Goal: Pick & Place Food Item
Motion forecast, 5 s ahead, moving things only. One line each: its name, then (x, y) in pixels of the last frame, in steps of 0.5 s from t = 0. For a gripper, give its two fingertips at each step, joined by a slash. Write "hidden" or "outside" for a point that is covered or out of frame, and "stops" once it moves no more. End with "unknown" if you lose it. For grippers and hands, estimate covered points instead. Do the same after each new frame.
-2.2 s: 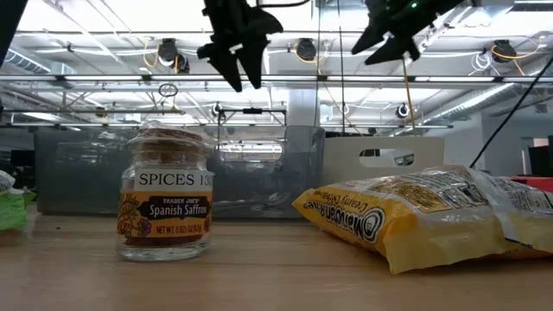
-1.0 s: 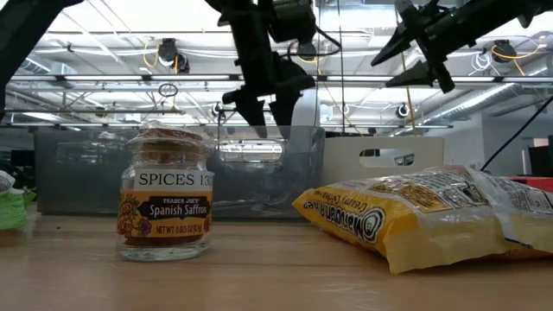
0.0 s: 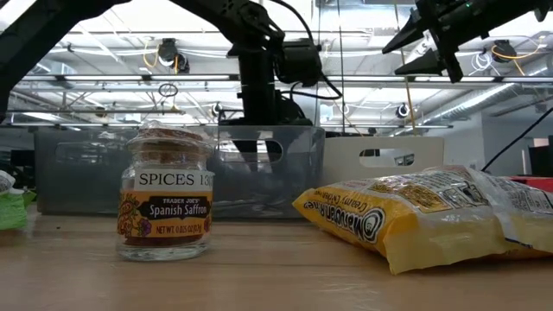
robot's left gripper: (252, 168)/(274, 171) (253, 169)/(263, 171) (256, 171)/(257, 171) (262, 157)/(262, 157) (271, 119)/(271, 119) (266, 120)/(266, 120) (248, 124)/(249, 124) (215, 130)/(224, 129) (193, 108)/(208, 102) (176, 115)/(195, 98) (188, 156)/(207, 136)
robot's right gripper: (383, 54)/(394, 73) (383, 56)/(395, 75) (383, 56)/(395, 75) (384, 58)/(396, 76) (384, 58)/(396, 76) (383, 55)/(393, 74) (382, 54)/(392, 74) (382, 53)/(392, 74) (385, 58)/(394, 77) (377, 41)/(383, 63) (362, 48)/(368, 72)

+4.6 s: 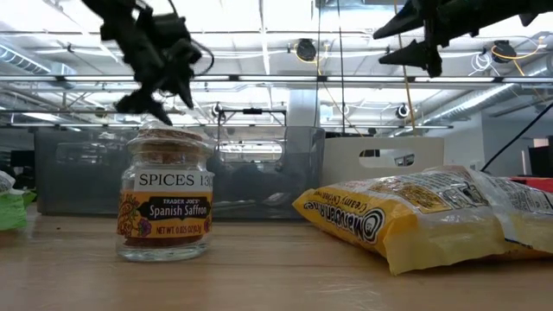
yellow and pink ramen packet: hidden hidden hidden hidden hidden hidden hidden hidden hidden (263, 162) (267, 145)
robot's left gripper: (174, 128)/(194, 109) (191, 161)/(210, 140) (186, 182)/(205, 164) (194, 188)/(213, 170) (199, 188)/(218, 169) (208, 196)/(227, 177) (208, 190)/(217, 182) (210, 190)/(217, 183) (220, 183)/(220, 182) (236, 148)/(236, 148) (259, 107)/(259, 106)
robot's right gripper: (372, 39)/(378, 61) (360, 47)/(366, 71) (359, 47)/(365, 71) (359, 47)/(365, 72) (359, 47)/(365, 71) (359, 47)/(365, 71) (359, 48)/(365, 71) (359, 48)/(365, 71) (359, 47)/(365, 72) (358, 45)/(364, 69) (353, 25)/(357, 48)

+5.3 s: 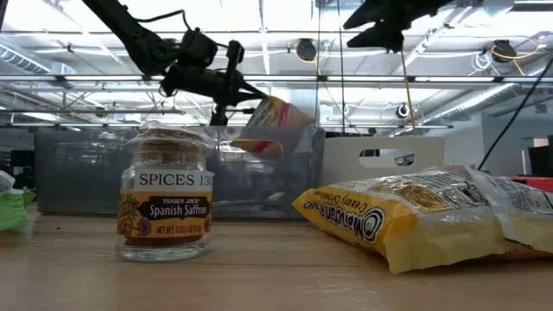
yellow and pink ramen packet: (272, 128) (287, 106) (295, 84) (289, 90) (294, 89) (296, 88) (312, 92) (317, 86) (307, 62) (298, 38) (296, 32)
robot's left gripper: (267, 92)/(267, 92) (279, 66)/(279, 66) (285, 43)/(285, 43) (285, 49)/(285, 49) (285, 49)/(285, 49) (285, 49)/(285, 49) (287, 42)/(287, 34) (288, 21)/outside outside (290, 3)/outside (294, 2)/outside
robot's right gripper: (342, 31)/(346, 47) (313, 53)/(316, 64) (312, 69)/(315, 78) (319, 67)/(320, 73) (319, 68)/(320, 72) (320, 71)/(320, 71) (321, 71)/(321, 71) (321, 48)/(321, 48) (314, 2)/(314, 2) outside outside

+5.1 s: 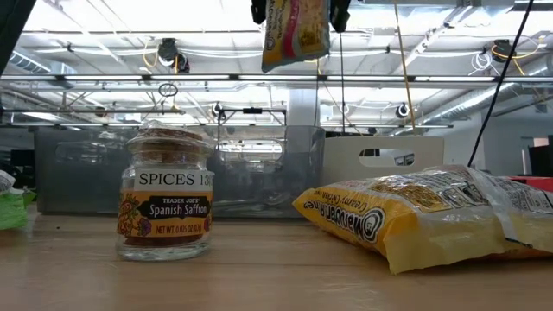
yellow and pink ramen packet: (296, 32) (295, 29) (295, 29) (274, 29) (234, 36) (191, 47) (169, 82) (170, 112) (173, 120) (177, 132) (180, 146)
robot's left gripper: (294, 2)/outside outside outside outside outside (195, 13)/(195, 12) (171, 51)/(171, 51) (176, 79)/(176, 78) (177, 84)/(177, 84) (183, 111)/(183, 111) (190, 115)/(190, 115)
robot's right gripper: outside outside outside outside (313, 1)/(312, 21) (304, 19)/(304, 39) (301, 22)/(301, 43) (300, 25)/(300, 44) (302, 32)/(303, 50) stops

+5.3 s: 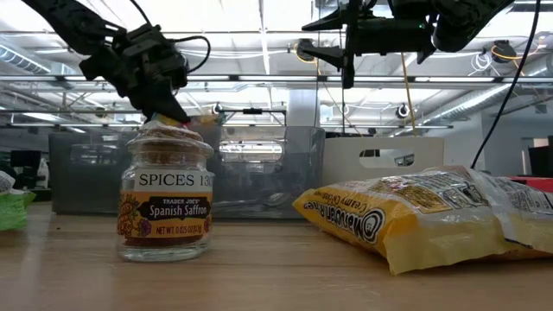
robot's left gripper: (188, 120)/(188, 120) (189, 124)/(189, 123) (190, 123)/(189, 121) (190, 129)/(189, 115) (201, 112)/(201, 97) (216, 43)/(217, 29) outside outside outside outside (158, 4)/outside

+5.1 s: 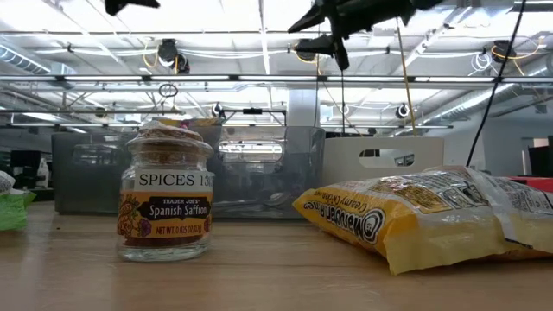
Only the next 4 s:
robot's left gripper: (164, 12)/outside (185, 31)/(188, 16) (199, 17)/(201, 2) (208, 25)/(210, 10) stops
robot's right gripper: (289, 35)/(295, 51) (265, 79)/(272, 92) (271, 139)/(281, 148) (283, 174)/(294, 179) (280, 184)/(292, 187) (283, 193)/(295, 195) (291, 198)/(296, 199) (293, 198)/(294, 198) (286, 169)/(286, 169)

